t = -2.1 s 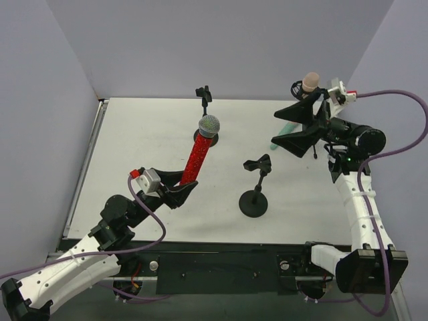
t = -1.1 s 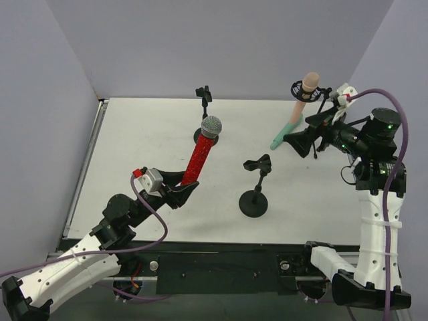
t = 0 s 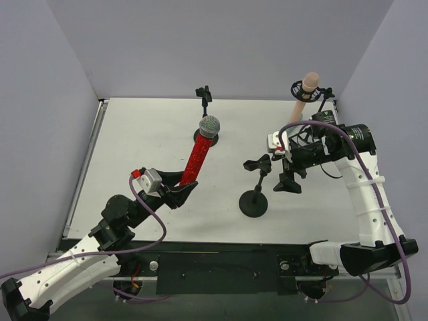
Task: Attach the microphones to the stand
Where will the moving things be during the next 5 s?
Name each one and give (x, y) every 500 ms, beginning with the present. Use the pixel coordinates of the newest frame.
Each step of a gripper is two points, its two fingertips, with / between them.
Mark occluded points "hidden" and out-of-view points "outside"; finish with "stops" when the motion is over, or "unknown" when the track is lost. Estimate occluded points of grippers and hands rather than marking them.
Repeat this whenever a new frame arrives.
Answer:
red glitter microphone: (199, 150) (201, 151) (207, 154) (214, 156) (225, 160) (234, 164) (236, 160) stops
robot's left gripper: (189, 172)/(197, 181) (190, 173)/(198, 181) (196, 175)/(203, 183) (201, 177)/(208, 185) (213, 181)/(219, 188) (229, 186)/(235, 193) (233, 180)/(239, 188) (237, 177)/(244, 185) stops
robot's right gripper: (274, 189)/(272, 160) (267, 181)/(265, 156) (266, 179)/(265, 156) (263, 172)/(263, 161) (263, 171)/(262, 162) (262, 171)/(262, 162) (261, 170)/(262, 161) (261, 170)/(262, 161) (260, 173)/(262, 162) (263, 182)/(266, 162) (269, 186)/(270, 164)

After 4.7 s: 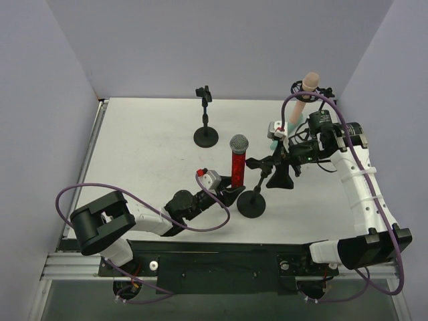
red glitter microphone: (238, 161) (239, 161) (239, 161) (239, 161) (243, 160) (240, 155) (237, 150) (232, 147) (229, 149) (231, 153) (223, 152)
robot's left gripper: (238, 178)/(245, 186) (238, 178)/(245, 186) (238, 178)/(245, 186) (237, 178)/(244, 186) (245, 177)/(251, 184) (248, 171)/(254, 179) (246, 165)/(251, 174) (241, 163)/(247, 171) (238, 165)/(244, 173) (240, 169)/(245, 178) (233, 168)/(239, 176)
robot's right gripper: (267, 185)/(269, 164) (268, 185)/(269, 162) (264, 181)/(264, 160) (264, 172)/(264, 166) (264, 174)/(264, 165) (263, 173)/(263, 165) (263, 173)/(263, 165) (263, 180)/(262, 165) (264, 174)/(264, 172) (266, 184)/(266, 168) (260, 189)/(268, 165)

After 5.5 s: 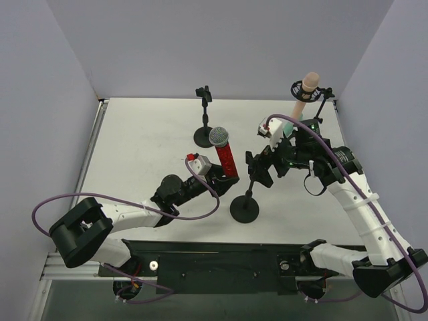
red glitter microphone: (223, 152) (215, 156) (196, 166) (190, 170) (191, 170) (190, 170) (190, 169) (192, 169) (194, 168) (192, 167) (197, 165)
black round-base microphone stand: (247, 188) (246, 188) (246, 188) (245, 185) (248, 180) (243, 178) (236, 176) stops
robot's left gripper: (233, 168)/(238, 177) (225, 172)/(231, 180) (207, 180)/(213, 189) (201, 183)/(207, 191) (201, 185)/(207, 193) (198, 184)/(205, 192) (198, 184)/(205, 192) (200, 185)/(207, 193) (200, 184)/(207, 192) (200, 183)/(207, 191) (204, 182)/(211, 190)
robot's right gripper: (252, 177)/(267, 157) (260, 180)/(276, 167) (254, 212)/(261, 191) (242, 188)/(249, 173) (242, 178)/(243, 176) (234, 173)/(233, 170) (246, 181)/(238, 163) (268, 174)/(266, 151) (259, 174)/(260, 146) (248, 164)/(247, 137) (242, 168)/(239, 142)

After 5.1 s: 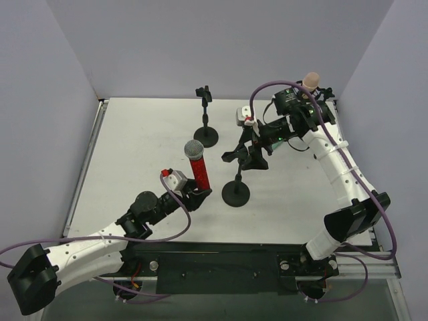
red glitter microphone: (198, 165) (206, 159) (209, 157) (211, 157) (213, 159) (215, 159) (215, 156) (213, 155) stops
robot's left gripper: (204, 181)/(211, 188) (210, 175)/(217, 182) (214, 173)/(220, 181) (220, 170)/(227, 178) (224, 173)/(230, 181) (226, 169)/(233, 177) (225, 169)/(232, 177) (223, 167)/(229, 175) (222, 165)/(229, 172) (225, 166)/(232, 173) (221, 168)/(228, 175)
robot's right gripper: (242, 168)/(239, 143) (242, 169)/(238, 144) (240, 159)/(239, 152) (241, 161)/(240, 153) (242, 162)/(240, 153) (243, 160)/(241, 151) (244, 168)/(241, 151) (244, 160)/(243, 154) (242, 162)/(241, 155) stops

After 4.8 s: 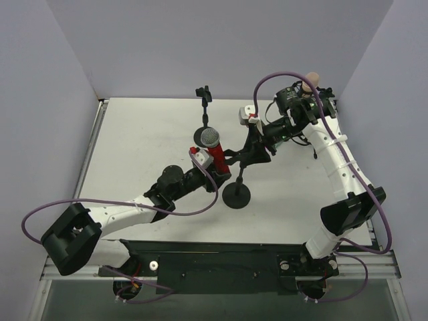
red glitter microphone: (215, 152) (212, 155) (211, 155) (209, 155) (202, 156) (205, 158) (209, 159) (209, 162) (208, 166) (205, 167) (196, 168)
robot's left gripper: (224, 166)/(231, 174) (219, 167)/(226, 174) (222, 170)/(229, 177) (218, 167)/(225, 174) (211, 170)/(218, 177) (212, 174)/(218, 182) (218, 176)/(225, 183) (220, 177)/(227, 185) (217, 178)/(224, 186) (217, 179)/(224, 187) (208, 179)/(215, 187)
robot's right gripper: (244, 163)/(242, 154) (243, 168)/(241, 155) (243, 164)/(243, 163) (248, 180)/(242, 157) (240, 178)/(235, 155) (236, 170)/(234, 162) (238, 168)/(237, 160) (238, 168)/(237, 160) (238, 173)/(235, 158) (238, 168)/(237, 164) (245, 172)/(237, 146)

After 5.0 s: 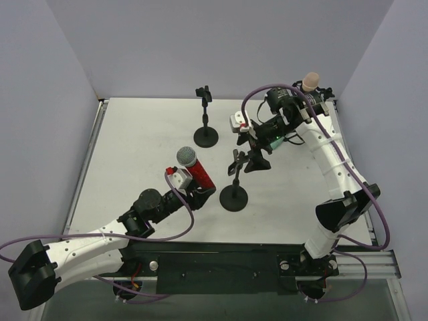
red glitter microphone: (195, 169) (191, 173) (189, 174) (189, 174) (190, 175) (190, 175) (192, 174) (197, 167) (202, 162) (207, 158) (209, 156)
robot's left gripper: (208, 179)/(215, 187) (203, 184)/(210, 192) (202, 186)/(209, 194) (202, 185)/(209, 193) (202, 186)/(209, 194) (202, 187)/(209, 195) (202, 187)/(209, 195) (203, 185)/(210, 193) (213, 174)/(219, 182) (215, 170)/(222, 178) (215, 170)/(222, 178)
robot's right gripper: (244, 172)/(237, 145) (243, 169)/(230, 143) (236, 167)/(229, 154) (234, 165)/(237, 154) (238, 172)/(245, 147) (246, 176)/(241, 148) (236, 176)/(231, 150) (233, 164)/(232, 156) stops

